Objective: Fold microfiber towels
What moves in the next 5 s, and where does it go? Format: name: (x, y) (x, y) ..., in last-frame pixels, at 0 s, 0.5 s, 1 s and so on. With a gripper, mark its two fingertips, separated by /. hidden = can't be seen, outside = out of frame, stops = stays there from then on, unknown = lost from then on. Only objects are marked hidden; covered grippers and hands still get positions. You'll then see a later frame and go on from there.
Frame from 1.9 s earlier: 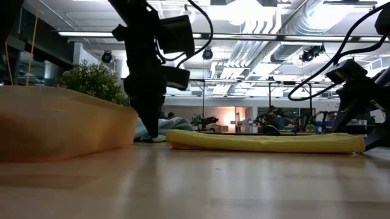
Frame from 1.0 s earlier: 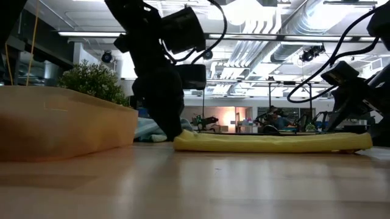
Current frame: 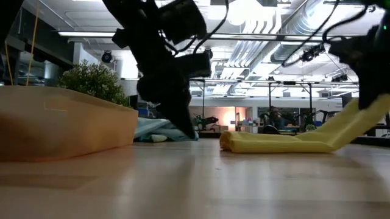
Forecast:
yellow microfiber towel: (311, 135) (302, 129) (285, 134) (262, 134) (255, 137) (255, 137) (245, 137) (229, 137) (223, 138) (203, 138) (203, 138)
robot's left gripper: (196, 137)/(196, 137) (215, 131)/(215, 131) (216, 130)/(216, 130) (215, 130)/(215, 130) (203, 111)/(203, 111) (240, 93)/(240, 93) (210, 143)/(210, 143) (203, 118)/(203, 118) (224, 126)/(224, 126) (196, 140)/(196, 140) (186, 71)/(186, 71)
robot's right gripper: (364, 111)/(364, 111) (325, 94)/(325, 94) (275, 109)/(276, 109) (243, 99)/(250, 107) (233, 65)/(248, 87) (282, 87)/(292, 96) (287, 95)/(290, 98) (287, 98)/(290, 101) (287, 98)/(290, 101) (289, 99)/(292, 102) (252, 81)/(256, 93)

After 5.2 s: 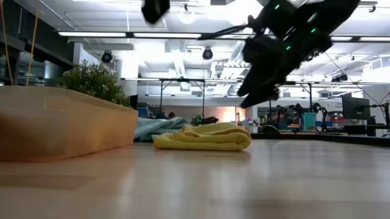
yellow microfiber towel: (203, 138) (207, 139) (210, 139) (209, 126) (188, 56) (179, 9) (181, 2) (183, 6) (185, 11) (186, 6) (189, 10)
robot's left gripper: outside outside outside outside outside outside (163, 2)/outside outside (188, 3)/outside (178, 9)/outside (180, 11)/outside
robot's right gripper: (239, 95)/(242, 106) (210, 120)/(208, 127) (217, 149)/(215, 149) (234, 144)/(234, 144) (187, 53)/(187, 53) outside outside (189, 2)/(189, 2) (190, 7)/(190, 7) outside (193, 3)/(193, 3)

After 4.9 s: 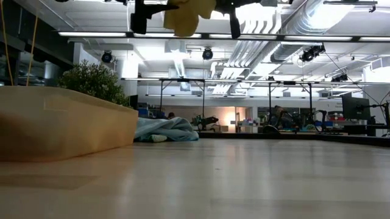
yellow microfiber towel: (189, 10) (189, 10) (189, 11) (187, 11) (175, 12) (123, 19) (94, 27) (80, 37) (66, 47) (74, 79) (83, 103)
robot's left gripper: (179, 7)/outside (183, 6)/outside (188, 10)/outside (189, 8)/outside outside (143, 9)/(143, 9) (66, 35)/(66, 34) (62, 71)/(62, 71) (49, 44)/(49, 44) (40, 91)/(40, 91) (76, 115)/(73, 114)
robot's right gripper: (193, 4)/(193, 4) (193, 7)/(193, 7) (193, 5)/(193, 5) (193, 4)/(193, 4) (194, 1)/(194, 4) outside/(232, 5) outside/(233, 12) (228, 4)/(235, 20) (230, 10)/(238, 25) stops

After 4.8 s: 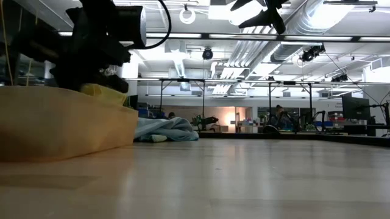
light blue microfiber towel: (162, 129) (162, 129) (162, 129) (162, 129) (162, 129) (163, 129) (167, 126) (195, 128) (239, 131) (274, 134) (274, 134)
robot's left gripper: (75, 114)/(73, 113) (82, 117)/(71, 114) (111, 86)/(95, 81) (146, 48)/(146, 37) (161, 79)/(168, 75) (161, 114)/(167, 119) (163, 122)/(164, 122) (235, 62)/(236, 62) (257, 38)/(259, 36) (224, 61)/(231, 57) (205, 102)/(215, 98)
robot's right gripper: (231, 12)/(239, 27) (231, 12)/(239, 27) (231, 12)/(239, 27) (232, 21)/(240, 35) (226, 35)/(235, 48) (231, 25)/(240, 38) (231, 25)/(240, 38) outside/(251, 14) outside outside/(265, 12) (262, 2)/(268, 18)

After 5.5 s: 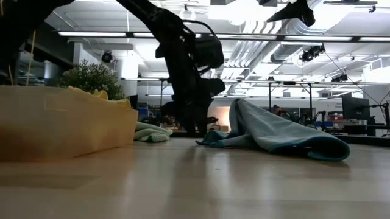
light blue microfiber towel: (274, 134) (271, 132) (264, 125) (246, 102) (237, 129) stops
robot's left gripper: (195, 135)/(204, 133) (195, 144)/(197, 144) (212, 52)/(212, 52) outside (205, 53)/(205, 53) stops
robot's right gripper: (259, 6)/(266, 21) (259, 8)/(266, 23) (259, 8)/(266, 23) (261, 6)/(267, 22) (287, 30)/(292, 46) (283, 100)/(284, 111) (279, 132)/(274, 135) (274, 130)/(274, 131) (270, 124)/(269, 127) (270, 120)/(268, 127) (264, 120)/(265, 125)

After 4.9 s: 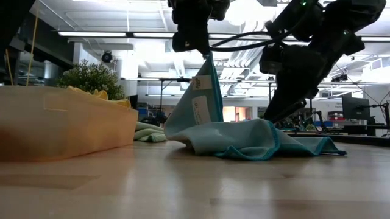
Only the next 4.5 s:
light blue microfiber towel: (236, 129) (236, 129) (236, 129) (236, 129) (236, 129) (237, 129) (237, 124) (234, 99) (231, 75) (239, 53)
robot's left gripper: (206, 53)/(206, 53) (206, 53)/(206, 53) (207, 52)/(207, 52) (207, 52)/(207, 52) (207, 52)/(207, 52) (210, 51)/(210, 51) (208, 52)/(208, 52) (192, 24)/(192, 24) outside outside
robot's right gripper: (265, 119)/(266, 124) (268, 121)/(269, 127) (266, 120)/(268, 125) (264, 121)/(267, 125) (263, 119)/(268, 127) (265, 122)/(269, 127) (264, 132)/(265, 132) (269, 39)/(269, 39) outside outside

